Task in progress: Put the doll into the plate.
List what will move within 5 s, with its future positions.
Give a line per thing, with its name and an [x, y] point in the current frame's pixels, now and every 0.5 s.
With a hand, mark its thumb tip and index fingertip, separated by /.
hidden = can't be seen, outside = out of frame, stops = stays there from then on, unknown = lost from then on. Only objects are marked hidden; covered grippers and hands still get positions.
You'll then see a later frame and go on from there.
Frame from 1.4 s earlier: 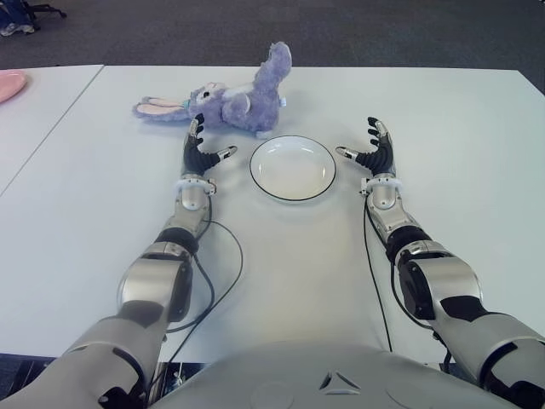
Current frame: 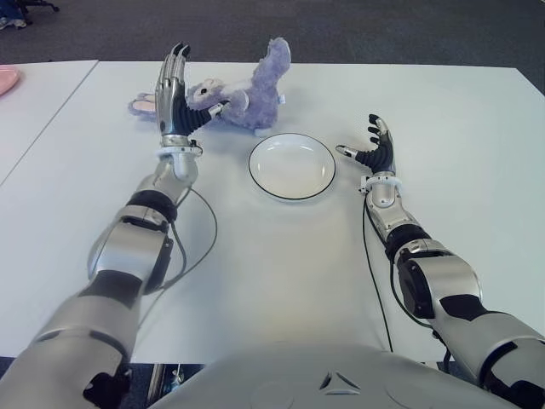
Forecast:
left robot hand: [228, 102]/[187, 47] [221, 114]/[199, 61] [213, 126]/[211, 76] [213, 135]/[222, 88] [223, 141]/[233, 96] [233, 148]/[244, 104] [238, 145]/[247, 101] [236, 135]/[241, 88] [221, 116]/[219, 64] [234, 114]/[231, 65] [258, 121]/[256, 74]

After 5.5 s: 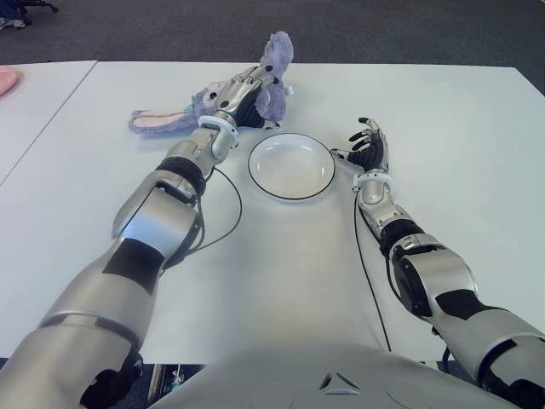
purple plush rabbit: [233, 100] [233, 100] [231, 100] [228, 100] [221, 101] [206, 105] [189, 111] [186, 115] [191, 115] [215, 104] [247, 94]
left robot hand: [278, 125]/[277, 80] [288, 133]/[286, 87] [277, 132]/[278, 96] [262, 128]/[266, 105] [250, 121]/[255, 107] [240, 115]/[245, 102] [229, 109]/[236, 97] [224, 99]/[233, 87] [222, 83]/[230, 71] [242, 72]/[252, 57] [269, 66]/[282, 50]

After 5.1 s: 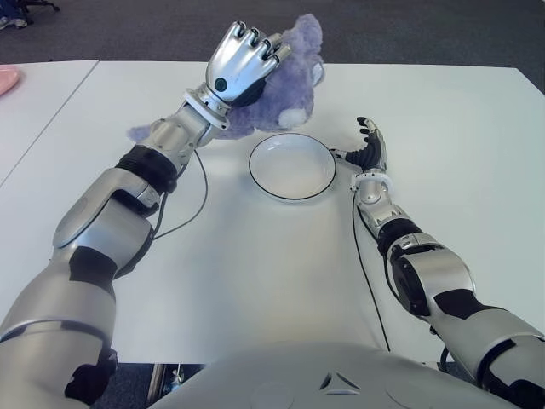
purple plush rabbit: [254, 93] [267, 90] [300, 94] [312, 117] [317, 135] [312, 144] [303, 148] [301, 149] stops
left robot hand: [275, 66]/[289, 50] [293, 68]/[308, 52] [319, 74]/[339, 55] [330, 100]/[350, 82] [336, 121]/[357, 105] [334, 130]/[353, 108] [327, 132]/[346, 99] [324, 135]/[344, 94] [322, 138]/[344, 91] [310, 116]/[326, 66] [291, 80]/[298, 25]

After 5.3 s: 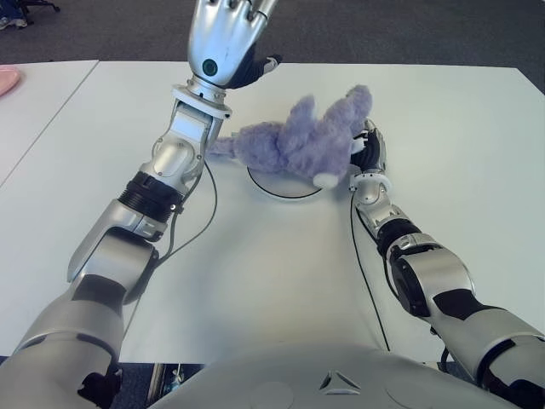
purple plush rabbit: [297, 148] [300, 152] [301, 153] [301, 153] [301, 153] [301, 153] [301, 153] [302, 154] [303, 155] stops
left robot hand: [280, 59]/[281, 0] [285, 44]/[258, 0] [267, 30]/[211, 0] [219, 36]/[167, 0] [193, 77]/[163, 55] [176, 109]/[160, 99] [179, 116]/[166, 109] [187, 118]/[174, 111] [194, 120]/[182, 113] [202, 122]/[189, 113] [212, 126]/[195, 114]

